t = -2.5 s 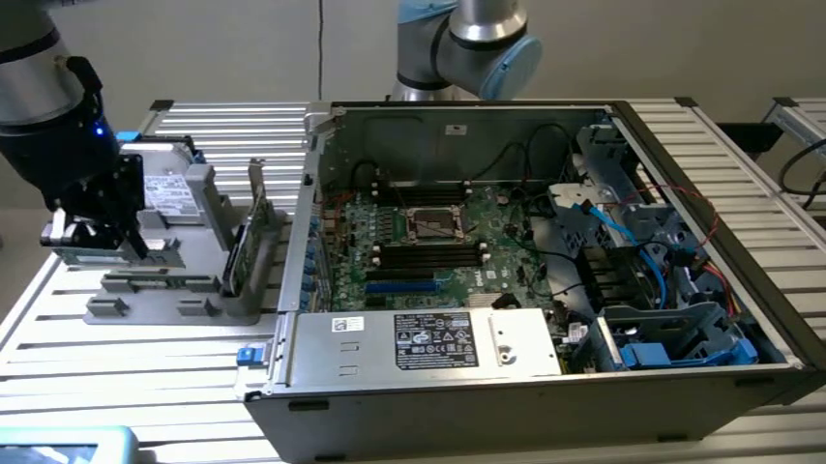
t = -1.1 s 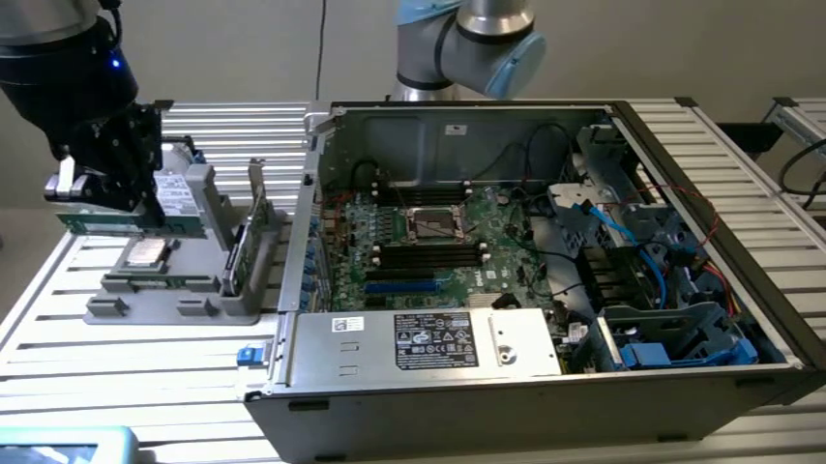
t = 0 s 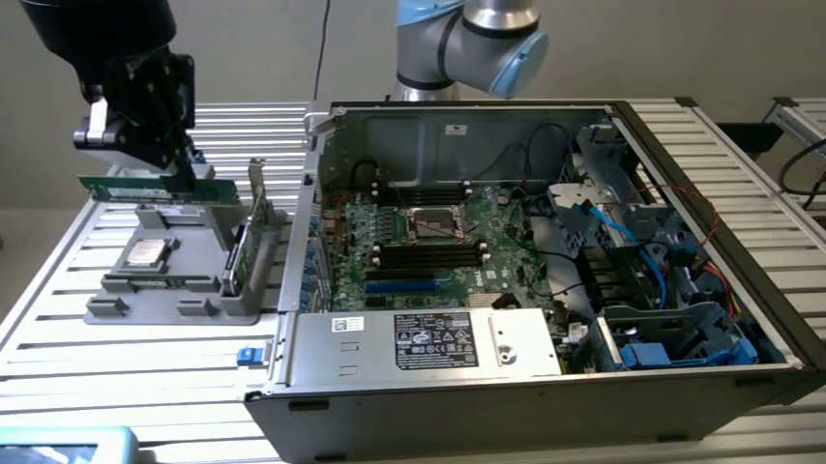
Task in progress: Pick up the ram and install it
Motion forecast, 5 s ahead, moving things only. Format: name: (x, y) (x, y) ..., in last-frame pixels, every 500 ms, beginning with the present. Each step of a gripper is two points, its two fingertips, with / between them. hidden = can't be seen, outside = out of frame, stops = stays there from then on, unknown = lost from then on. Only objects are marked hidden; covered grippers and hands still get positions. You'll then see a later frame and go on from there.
green RAM stick: (159, 191) (178, 175) (201, 167) (228, 165) (256, 163) (284, 162) (311, 161) (335, 160) (355, 158) (371, 157) (381, 157)
gripper: (186, 190)/(185, 192) (205, 173)/(204, 175) (229, 166)/(228, 168) (256, 163)/(255, 165) (283, 162)/(282, 164) (310, 162)/(310, 163) (338, 161)/(337, 163) (364, 160)/(363, 161) (380, 156)/(380, 158) (394, 154)/(394, 156) (411, 155)/(411, 157)

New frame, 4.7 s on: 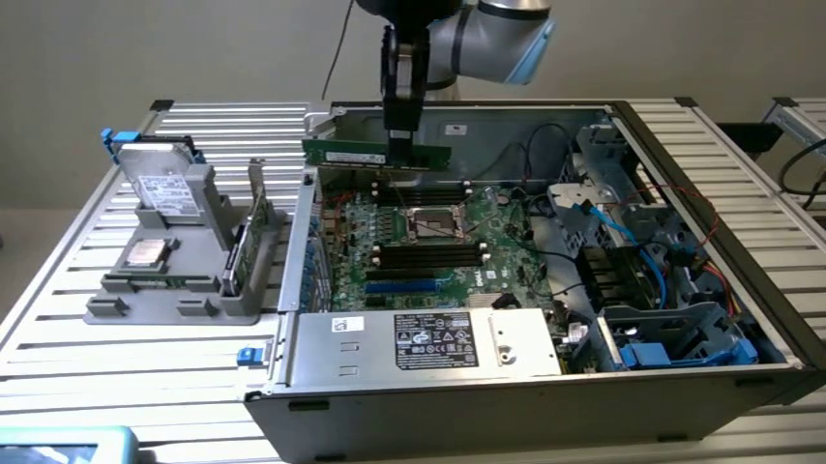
green RAM stick: (377, 156) (384, 158) (390, 161) (397, 163) (404, 166) (411, 164) (418, 161) (425, 158) (432, 155) (437, 152) (440, 148)
gripper: (400, 154)/(400, 156) (418, 156)/(418, 157) (427, 158)/(427, 159) (427, 161)/(427, 163) (428, 163)/(429, 165) (430, 163)/(431, 165) (436, 162)/(436, 163) (446, 158)/(446, 160) (455, 154)/(456, 156) (459, 149)/(460, 151) (461, 145)/(462, 146)

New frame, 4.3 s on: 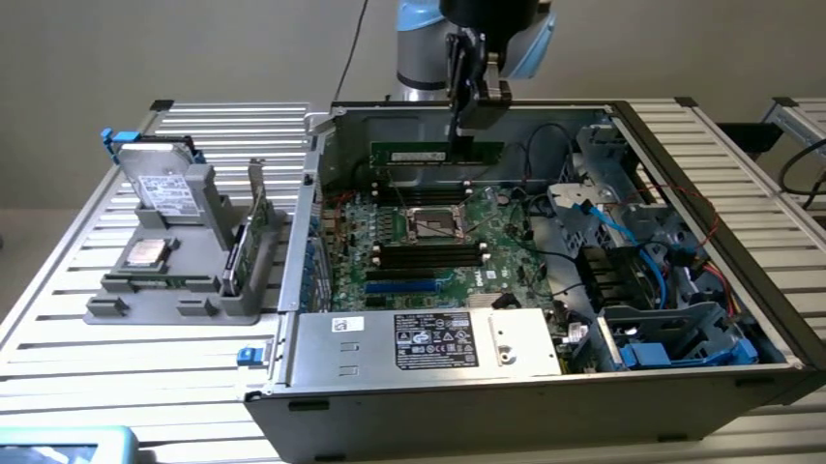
green RAM stick: (436, 153) (439, 149) (442, 145) stops
gripper: (458, 151)/(459, 152) (461, 147)/(461, 149) (463, 142)/(463, 143) stops

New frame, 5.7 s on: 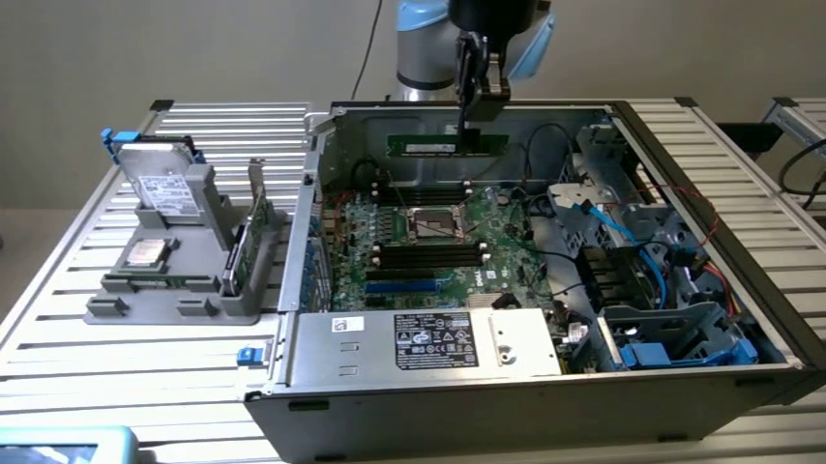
green RAM stick: (448, 146) (448, 150) (446, 153) (445, 159) (443, 164) (442, 168) (442, 172) (441, 177) (439, 181) (438, 185) (437, 190)
gripper: (466, 143)/(467, 144) (467, 146)/(467, 147) (463, 149)/(464, 150) (462, 155)/(462, 156) (461, 161)/(462, 162) (460, 165)/(461, 166) (459, 167)/(460, 169) (458, 172)/(459, 174) (458, 177)/(458, 179) (456, 182)/(457, 184) (455, 188)/(456, 189)

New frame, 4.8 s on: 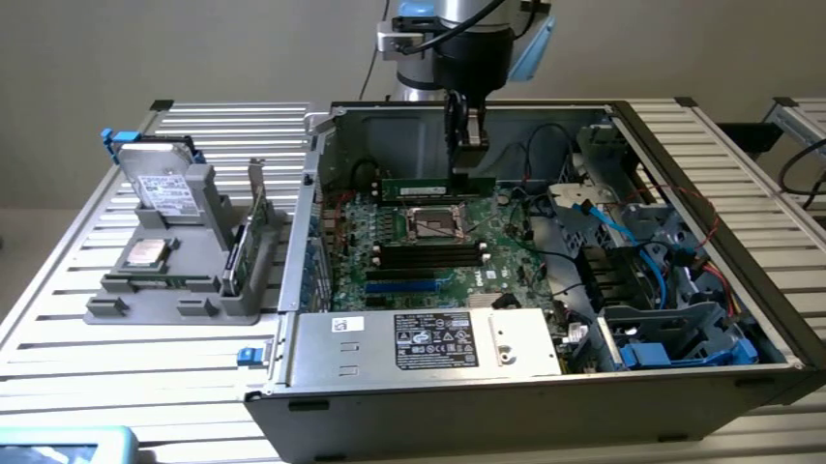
green RAM stick: (438, 188) (437, 194) (436, 199) (436, 203) (436, 208) (436, 212) (436, 213) (435, 214) (435, 218) stops
gripper: (456, 185)/(456, 186) (455, 191)/(455, 192) (453, 197)/(454, 198) (452, 202)/(453, 204) (452, 206)/(452, 208) (452, 210)/(452, 211) (451, 210)/(452, 212) (451, 212)/(452, 213) (451, 215)/(451, 217) stops

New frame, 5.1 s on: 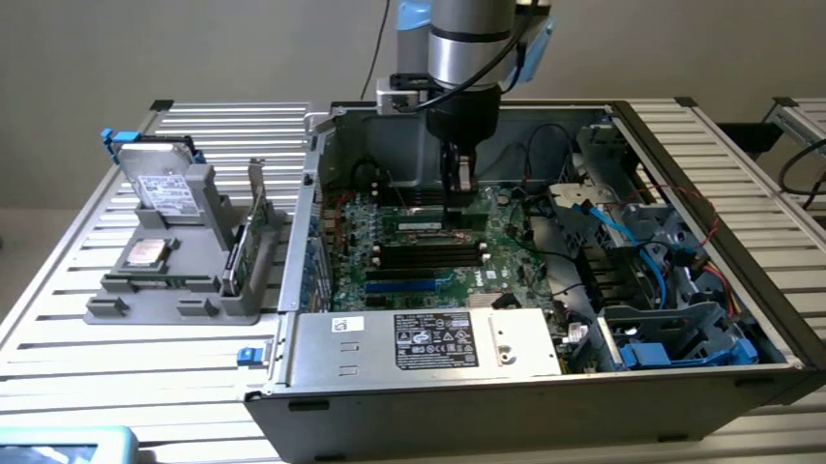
green RAM stick: (435, 223) (434, 226) (434, 229) (434, 232) (434, 235) (434, 237) stops
gripper: (450, 221)/(451, 222) (450, 224)/(450, 225) (450, 227)/(450, 228) (450, 230)/(450, 231) (450, 232)/(450, 233) stops

